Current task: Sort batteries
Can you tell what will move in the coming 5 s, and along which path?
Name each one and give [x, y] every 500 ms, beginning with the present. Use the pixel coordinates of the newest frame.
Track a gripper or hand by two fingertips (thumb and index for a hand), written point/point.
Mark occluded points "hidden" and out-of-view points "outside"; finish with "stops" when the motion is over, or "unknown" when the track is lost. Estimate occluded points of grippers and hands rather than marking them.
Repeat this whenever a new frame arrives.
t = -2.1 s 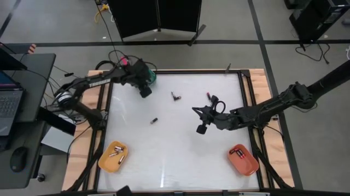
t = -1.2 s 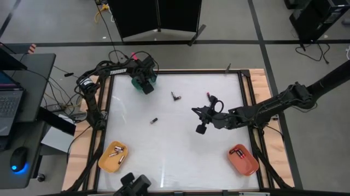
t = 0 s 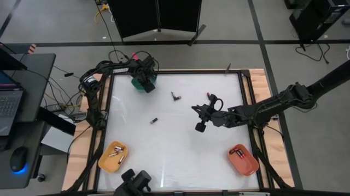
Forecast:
robot's left gripper: [146, 83]/[146, 85] [146, 80]/[148, 83] [147, 76]/[148, 79] [146, 77]/[148, 79] [152, 89]/[153, 91] [156, 97]/[157, 100] [157, 98]/[157, 101] [161, 98]/[161, 101] [163, 106]/[163, 109] [174, 112]/[173, 120] [179, 115]/[179, 122]
robot's right gripper: [192, 107]/[192, 107] [192, 108]/[193, 107] [194, 108]/[194, 107] [203, 108]/[203, 107] [212, 102]/[212, 100] [214, 103]/[215, 98] [216, 103]/[216, 99] [214, 108]/[214, 106] [179, 117]/[179, 115] [175, 119]/[175, 117] [175, 118]/[175, 116]

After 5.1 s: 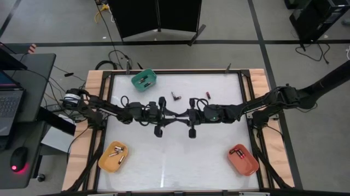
robot's left gripper: [179, 115]/[178, 120] [179, 117]/[178, 119] [174, 116]/[174, 118] [156, 124]/[155, 126] [130, 147]/[130, 149] [119, 156]/[120, 157] [119, 154]/[120, 155] [118, 155]/[119, 158] [119, 156]/[120, 160] [124, 156]/[124, 158] [142, 146]/[142, 146]
robot's right gripper: [175, 118]/[175, 116] [175, 119]/[175, 117] [176, 121]/[176, 113] [181, 118]/[181, 115] [180, 115]/[180, 115] [180, 115]/[180, 115] [179, 115]/[179, 115] [179, 115]/[179, 115] [179, 115]/[179, 113] [181, 108]/[182, 105] [184, 103]/[185, 100]

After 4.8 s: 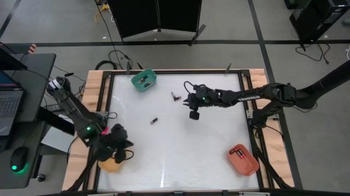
black and copper battery: [178, 98] [178, 98] [178, 98] [178, 98] [177, 100] [176, 106] [174, 113] [172, 119] [175, 117] stops
robot's left gripper: [133, 145]/[133, 145] [154, 137]/[154, 138] [159, 123]/[159, 123] [160, 124]/[160, 124] [160, 124]/[160, 124] [160, 124]/[160, 124] [161, 122]/[161, 122] [163, 116]/[163, 120] [174, 113]/[174, 119] [180, 116]/[179, 123] [179, 117]/[179, 121]
robot's right gripper: [183, 105]/[184, 102] [185, 102]/[185, 99] [183, 102]/[183, 99] [182, 100]/[182, 95] [180, 101]/[180, 96] [180, 102]/[180, 99] [177, 115]/[176, 114] [174, 119]/[174, 117] stops

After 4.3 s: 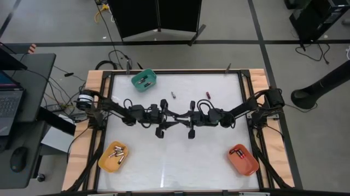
robot's left gripper: [180, 116]/[179, 123] [179, 117]/[179, 121] [179, 118]/[179, 120] [176, 110]/[175, 113] [169, 93]/[169, 95] [152, 77]/[153, 79] [150, 80]/[150, 81] [149, 80]/[150, 81] [149, 80]/[150, 82] [148, 80]/[150, 83] [154, 72]/[157, 76]
robot's right gripper: [175, 118]/[175, 116] [175, 119]/[175, 116] [175, 119]/[175, 117] [175, 115]/[177, 108] [177, 116]/[180, 109] [179, 116]/[180, 111] [180, 115]/[181, 112] [180, 115]/[181, 112] [180, 115]/[181, 112] [180, 115]/[181, 112] [186, 111]/[186, 109]

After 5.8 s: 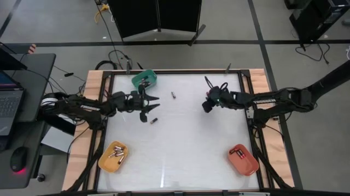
red and black battery: [208, 95] [208, 95] [208, 95] [210, 103] [213, 130] hidden hidden hidden hidden hidden [238, 160]
robot's left gripper: [159, 98]/[160, 103] [160, 102]/[160, 108] [160, 103]/[161, 109] [160, 103]/[161, 109] [160, 103]/[161, 109] [160, 102]/[161, 108] [160, 101]/[160, 107] [160, 101]/[161, 107] [164, 106]/[164, 111] [159, 117]/[159, 120] [164, 104]/[165, 108]
robot's right gripper: [206, 99]/[209, 96] [208, 96]/[212, 93] [207, 96]/[210, 94] [210, 100]/[211, 99] [216, 139]/[216, 138] [236, 157]/[238, 156] [239, 158]/[240, 158] [238, 160]/[243, 158] [243, 152]/[245, 150] [229, 125]/[229, 124] [210, 113]/[210, 113]

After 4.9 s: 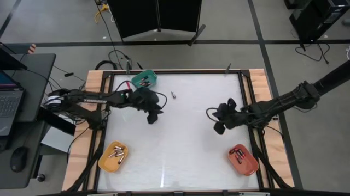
human hand: outside [152, 195]/[157, 194] [156, 194]/[160, 191] [160, 192]/[164, 188] [162, 191]/[166, 186] [164, 192]/[168, 188] [162, 194]/[166, 190] outside outside outside outside
robot's left gripper: [162, 108]/[163, 112] [168, 94]/[168, 97] [171, 89]/[170, 93] [172, 89]/[170, 92] [173, 89]/[171, 92] [173, 91]/[171, 93] [173, 93]/[171, 96] [169, 93]/[168, 94] [167, 98]/[167, 99] [150, 117]/[149, 118] [130, 138]/[130, 140]
robot's right gripper: [214, 115]/[214, 115] [207, 113]/[207, 113] [207, 115]/[207, 115] [207, 116]/[207, 116] [206, 116]/[206, 116] [206, 116]/[206, 116] [206, 116]/[206, 116] [206, 116]/[206, 116] [206, 116]/[206, 116] [204, 116]/[204, 116] [200, 112]/[200, 111]

